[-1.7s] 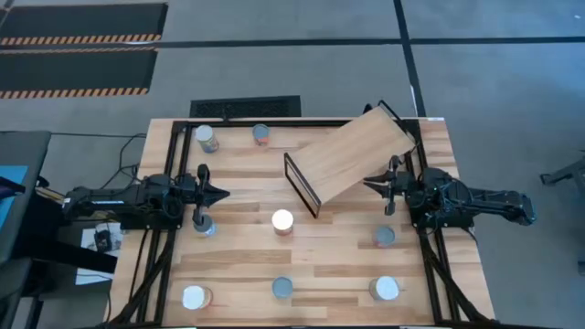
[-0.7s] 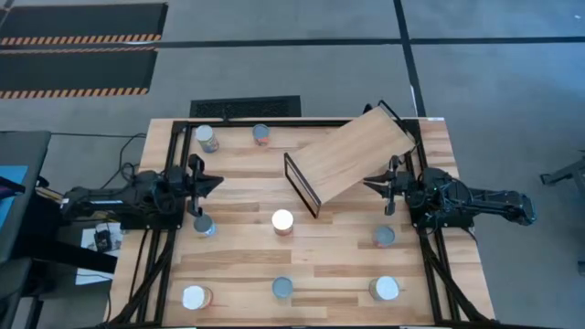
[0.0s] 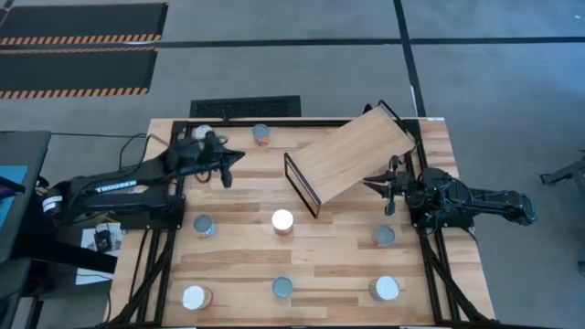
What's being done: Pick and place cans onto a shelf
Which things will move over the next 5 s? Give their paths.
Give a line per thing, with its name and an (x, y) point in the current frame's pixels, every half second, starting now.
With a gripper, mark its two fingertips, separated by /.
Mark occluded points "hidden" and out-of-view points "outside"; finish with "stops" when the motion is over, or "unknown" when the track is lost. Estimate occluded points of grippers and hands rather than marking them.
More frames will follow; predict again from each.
short orange and teal can: (261, 135) (261, 135) (261, 135) (261, 135) (261, 135) (261, 135) (269, 124) (290, 132) (305, 145) (309, 149) (310, 153)
robot's left gripper: (246, 153)/(246, 153) (255, 140)/(255, 140) (267, 132)/(267, 132) (264, 136)/(265, 142) (263, 133)/(264, 140) (263, 137)/(263, 138) (266, 127)/(266, 127) (292, 134)/(292, 134) (305, 149)/(305, 149) (306, 157)/(306, 157) (308, 158)/(308, 158)

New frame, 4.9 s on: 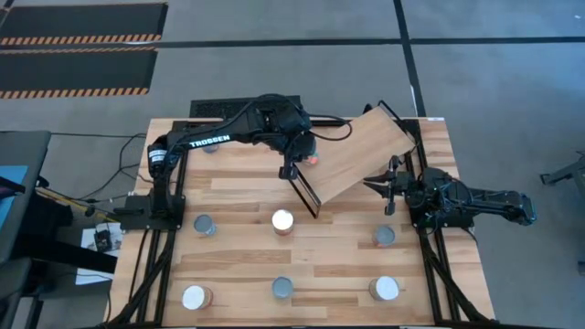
robot's left gripper: (307, 158)/(307, 158) (308, 159)/(308, 159) (308, 159)/(308, 159) (310, 160)/(310, 160) (312, 157)/(312, 159) (313, 149)/(313, 155) (312, 158)/(312, 159) (293, 161)/(293, 161) (278, 175)/(278, 175) (271, 169)/(271, 169) (271, 169)/(271, 169)
robot's right gripper: (363, 183)/(363, 179) (363, 183)/(363, 179) (363, 183)/(363, 179) (363, 183)/(363, 179) (363, 183)/(363, 179) (363, 183)/(363, 179) (363, 183)/(363, 179) (363, 183)/(363, 179) (363, 183)/(364, 178) (375, 180)/(374, 177) (360, 211)/(360, 211)

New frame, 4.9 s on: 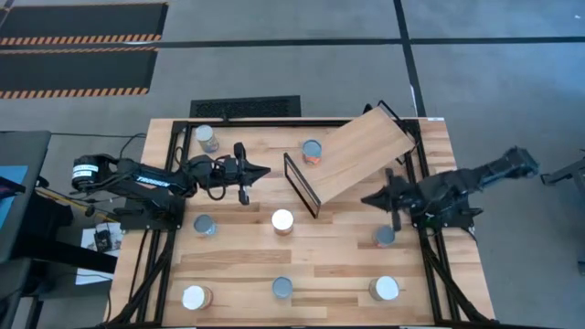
tall yellow and blue can: (383, 289) (383, 289) (383, 289) hidden hidden hidden (333, 203) (335, 143) (333, 140) stops
robot's right gripper: (361, 202)/(361, 202) (368, 249)/(368, 249) (378, 303)/(385, 295) (381, 299)/(388, 290) (382, 291)/(386, 285) (363, 268)/(363, 268) (345, 204)/(345, 204) (347, 150)/(347, 150) (340, 144)/(340, 144) (335, 142)/(335, 140) (333, 138)/(334, 130)

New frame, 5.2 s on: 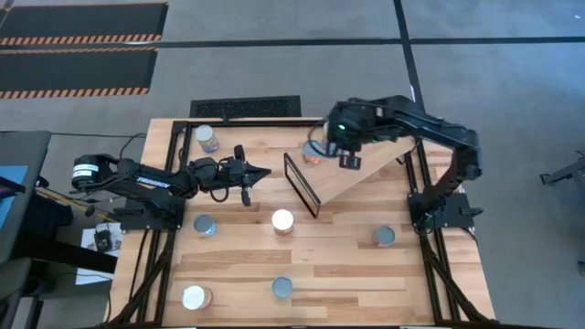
short pink can: (384, 237) hidden hidden hidden hidden hidden (356, 193) (355, 152) (354, 128) stops
robot's right gripper: (340, 142)/(341, 134) (346, 184)/(346, 184) (358, 227)/(359, 221) (375, 249)/(381, 236) (381, 242)/(388, 232) (380, 237)/(380, 237) (354, 203)/(355, 201) (364, 138)/(364, 137) (354, 133)/(354, 133) (350, 134)/(351, 130) (359, 131)/(361, 125)

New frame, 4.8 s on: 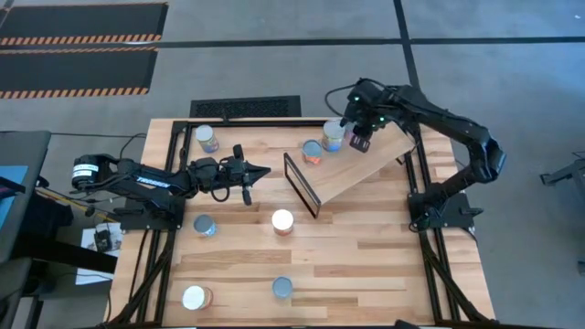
tall orange can: (282, 223) (282, 223) (282, 223) (282, 223) (284, 224) (297, 235) (329, 249) (336, 242) stops
robot's left gripper: (271, 169)/(271, 169) (273, 183)/(273, 183) (281, 203)/(281, 203) (286, 227)/(284, 235) (288, 224)/(288, 231) (299, 247)/(299, 247) (335, 259)/(335, 259) (341, 248)/(341, 248) (340, 251)/(340, 260) (325, 260)/(325, 261) (302, 248)/(302, 248)
robot's right gripper: (353, 132)/(356, 124) (352, 145)/(353, 144) (340, 170)/(340, 169) (338, 189)/(338, 188) (339, 200)/(339, 199) (342, 210)/(342, 210) (364, 209)/(364, 208) (368, 210)/(368, 209) (366, 211)/(366, 209) (352, 221)/(352, 220) (344, 236)/(344, 233)

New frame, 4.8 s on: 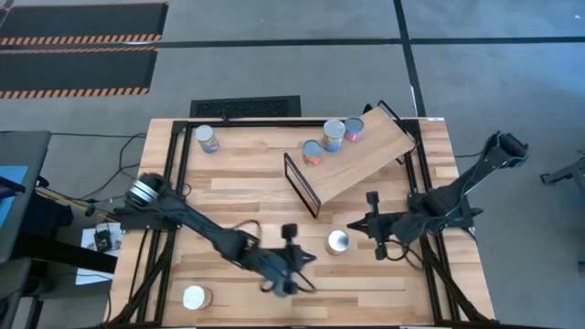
tall orange can: (337, 242) (337, 242) (335, 241) (341, 225) (374, 119) (375, 113) stops
robot's left gripper: (316, 256)/(316, 257) (286, 225)/(286, 225) (282, 214)/(282, 214) (282, 206)/(282, 206) (284, 200)/(284, 200) (285, 201)/(285, 201) (285, 201)/(285, 201) (285, 201)/(285, 201) (285, 205)/(285, 205) (285, 208)/(285, 208) (290, 220)/(290, 220)
robot's right gripper: (347, 227)/(347, 227) (344, 250)/(343, 241) (345, 248)/(343, 243) (347, 230)/(347, 230) (374, 125)/(374, 125) (375, 101)/(375, 101) (372, 106)/(372, 106) (370, 110)/(370, 110) (370, 111)/(374, 104) (362, 115)/(363, 114) (352, 169)/(352, 168)

